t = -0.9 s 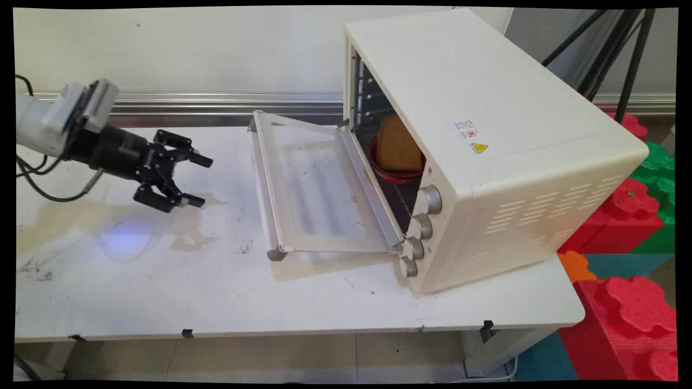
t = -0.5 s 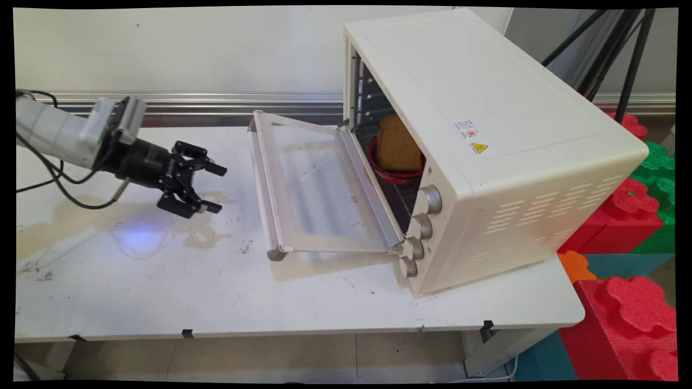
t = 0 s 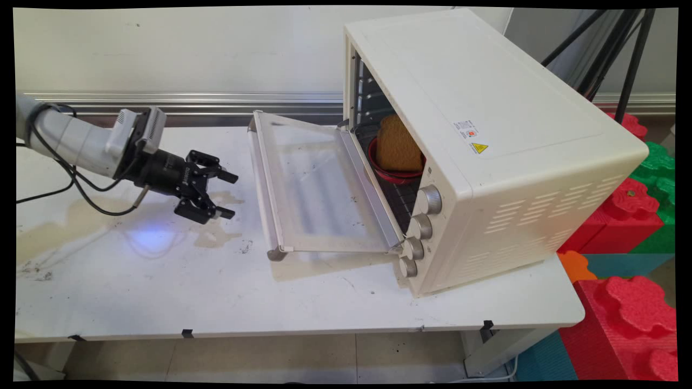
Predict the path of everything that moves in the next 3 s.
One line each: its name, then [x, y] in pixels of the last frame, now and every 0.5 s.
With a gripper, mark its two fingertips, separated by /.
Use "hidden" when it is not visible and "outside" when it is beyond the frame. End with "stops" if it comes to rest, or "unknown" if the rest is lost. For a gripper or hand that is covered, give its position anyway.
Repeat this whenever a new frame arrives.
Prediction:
glass oven door with handle: [318, 185] [318, 185] [318, 184] [320, 181] [324, 172] [332, 161] [343, 152]
black robot gripper: [237, 179]/[234, 215] [248, 194]/[247, 209] [257, 198]/[255, 202] [267, 188]/[266, 193] [280, 168]/[279, 172] [296, 150]/[294, 155] [317, 135]/[316, 139]

